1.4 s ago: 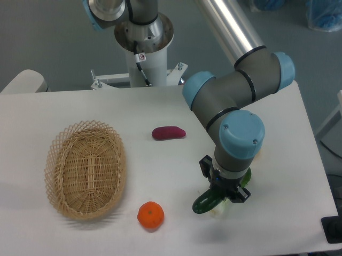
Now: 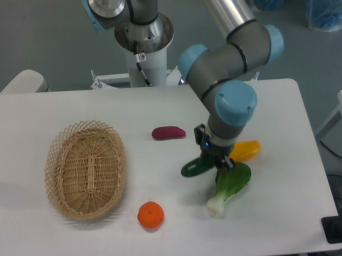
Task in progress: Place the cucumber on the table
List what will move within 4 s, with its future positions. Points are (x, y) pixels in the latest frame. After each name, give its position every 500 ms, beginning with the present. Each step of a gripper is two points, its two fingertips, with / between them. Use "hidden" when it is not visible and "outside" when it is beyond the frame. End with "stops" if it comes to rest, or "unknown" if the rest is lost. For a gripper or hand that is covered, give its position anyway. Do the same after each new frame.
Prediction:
green cucumber: (206, 163) (203, 132) (194, 114) (190, 110) (183, 113) (182, 115) stops
gripper: (212, 164)/(207, 158) (205, 135)/(201, 129) (195, 120)/(193, 114) (191, 114)/(189, 108) (183, 119)/(180, 110) (183, 125)/(176, 104) (187, 128)/(178, 104) (204, 140)/(193, 115) (230, 164)/(214, 139)

